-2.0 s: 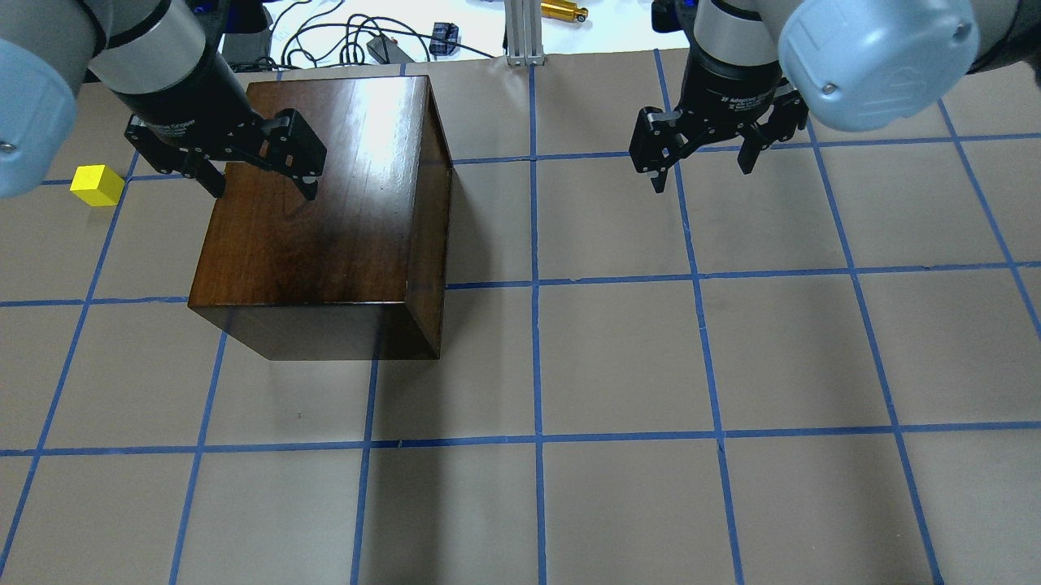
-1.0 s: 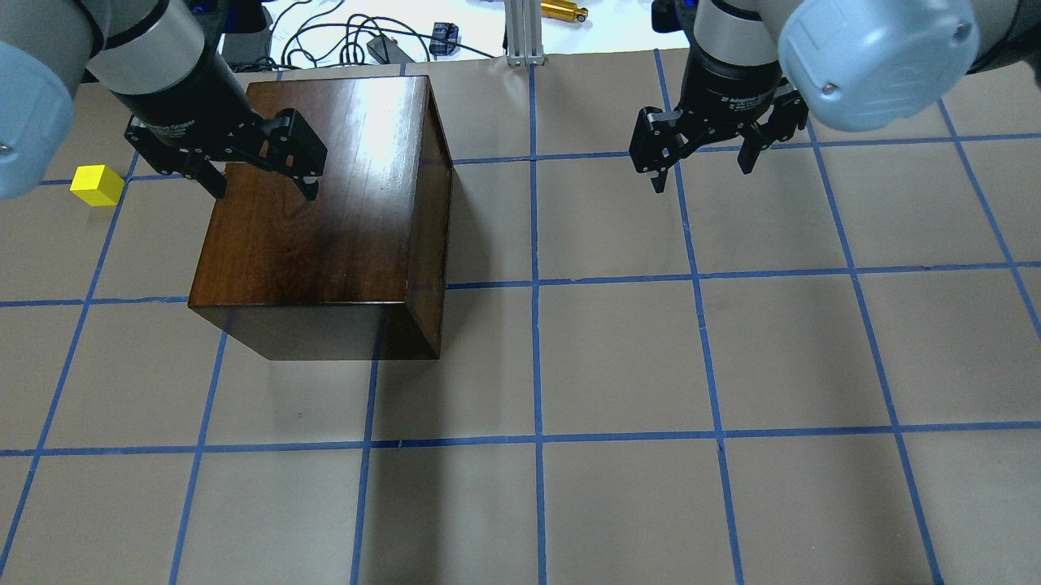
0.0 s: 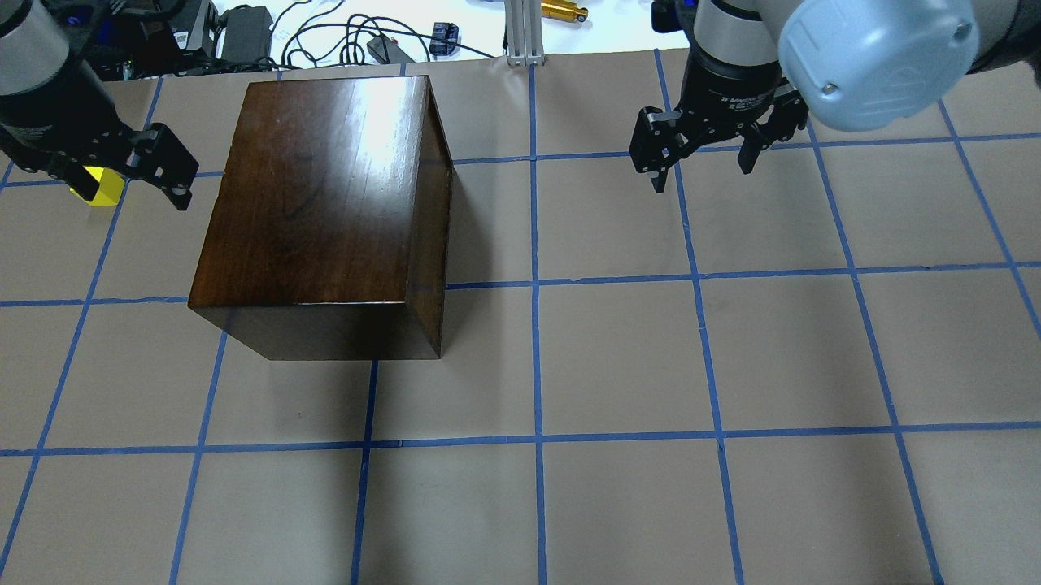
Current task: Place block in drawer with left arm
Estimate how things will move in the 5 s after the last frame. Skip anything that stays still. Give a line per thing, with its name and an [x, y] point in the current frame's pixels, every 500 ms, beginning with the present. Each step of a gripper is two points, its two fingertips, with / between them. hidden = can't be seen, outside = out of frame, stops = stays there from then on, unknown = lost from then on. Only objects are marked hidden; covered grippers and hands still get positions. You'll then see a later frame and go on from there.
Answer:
wooden drawer: hidden hidden hidden hidden hidden hidden hidden [316, 215] [308, 215] [289, 216] [263, 218]
robot's left gripper: [97, 194]/[183, 203] [3, 214]/[78, 227] [13, 225]/[75, 234] [84, 223]/[133, 223] [133, 238]/[178, 226] [166, 237]/[209, 225] [183, 235]/[224, 223] [188, 236]/[229, 225] [180, 232]/[221, 223] [157, 236]/[198, 227] [125, 242]/[168, 234]

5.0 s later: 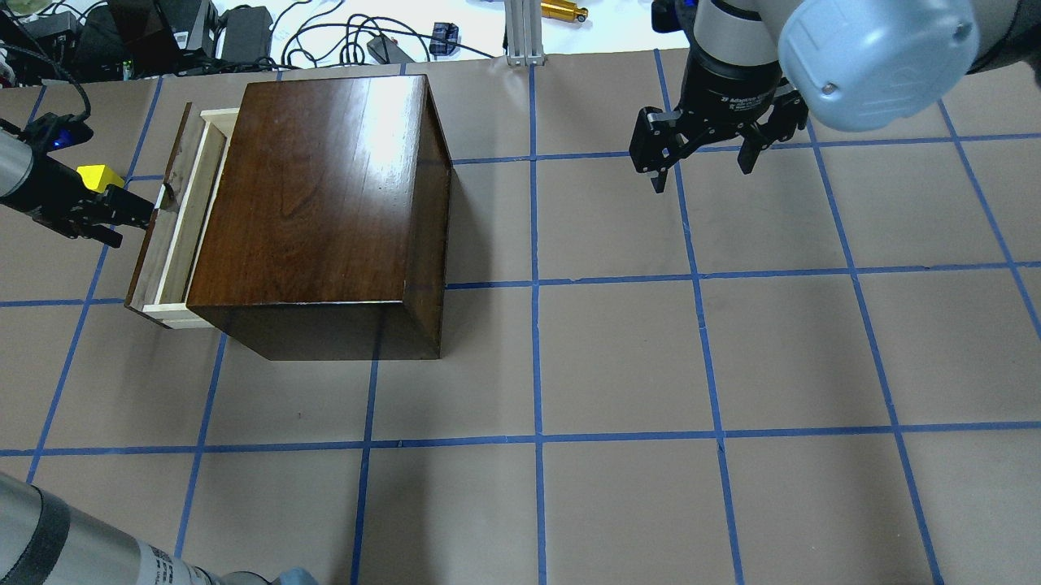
wooden drawer: [260, 218] [237, 219] stops
robot's left gripper: [123, 243]/[166, 235] [95, 252]/[138, 243] [83, 251]/[127, 242] [44, 244]/[95, 236] outside/[45, 242] [4, 240]/[79, 230] [157, 202]/[240, 190] [247, 197]/[330, 186] [243, 195]/[326, 186] [164, 184]/[244, 183] [34, 180]/[96, 195]

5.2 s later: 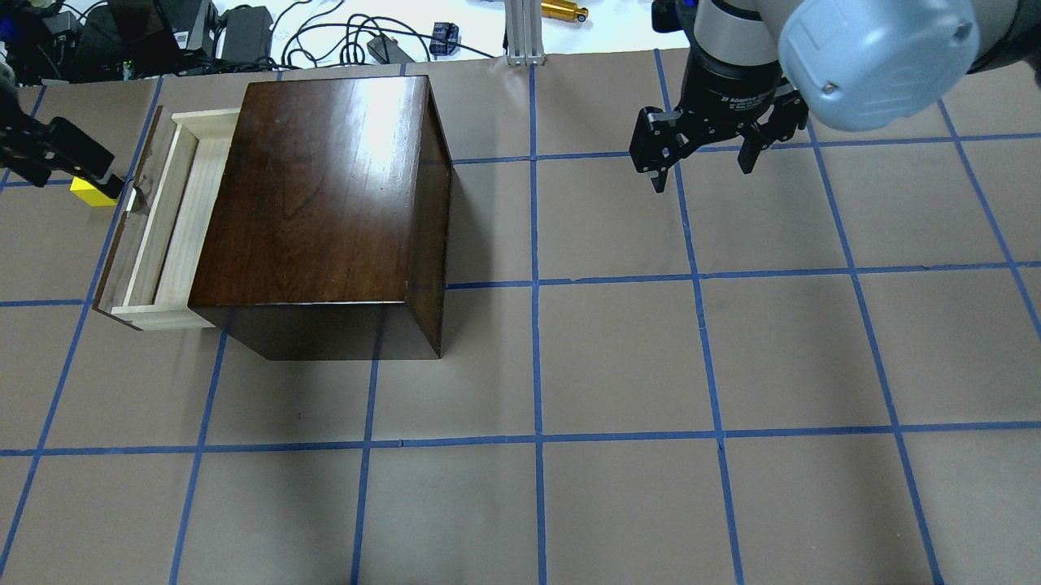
robot's left gripper: [19, 175]/[68, 201] [14, 155]/[34, 200] [34, 140]/[42, 186] [71, 155]/[67, 199] [81, 165]/[69, 208] [82, 158]/[68, 201] [91, 160]/[77, 202] [100, 165]/[87, 208] [107, 169]/[94, 211] [111, 174]/[99, 214] [110, 185]/[104, 210]

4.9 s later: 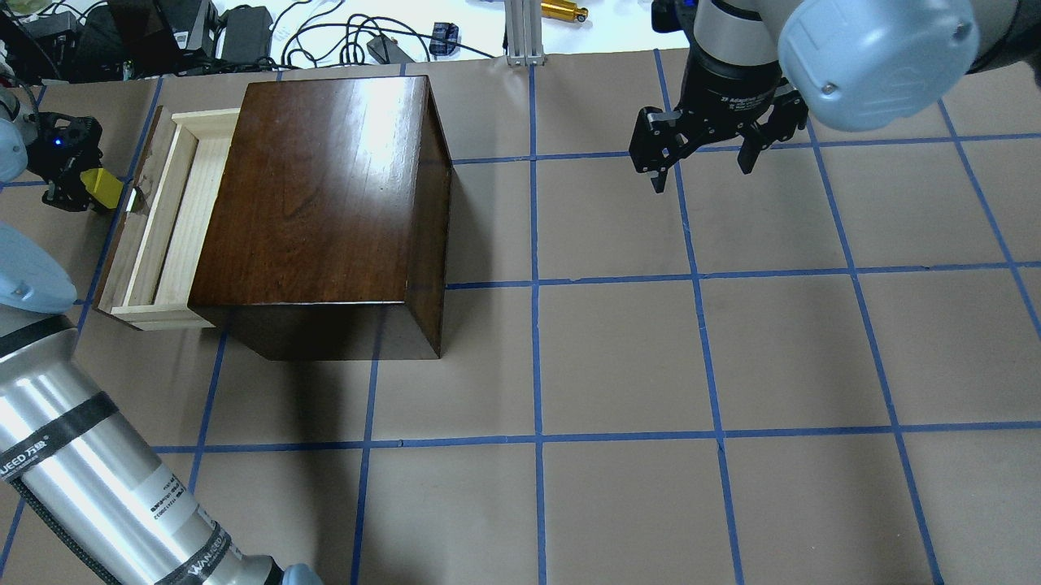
yellow block: [99, 187] [99, 187] [99, 187] [98, 185] [59, 163] [26, 150] [94, 152] [168, 172] [184, 189] [198, 206] [198, 206]
robot's left gripper: [110, 184]/[103, 211] [109, 185]/[102, 209] [109, 184]/[102, 208] [108, 183]/[101, 208] [74, 163]/[67, 189] [40, 148]/[31, 179] [112, 151]/[103, 183] [186, 177]/[179, 207] [212, 197]/[206, 227] [199, 174]/[192, 226] [155, 164]/[157, 222]

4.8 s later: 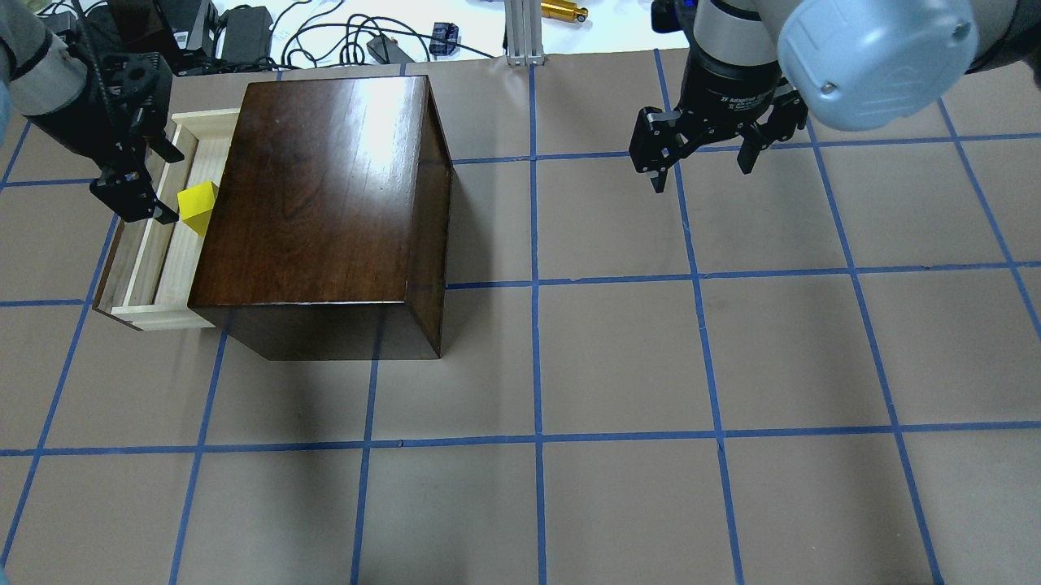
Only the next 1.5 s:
robot's left gripper: [181, 165]/[176, 221] [142, 167]/[164, 221] [212, 178]/[278, 205] [262, 202]/[345, 198]

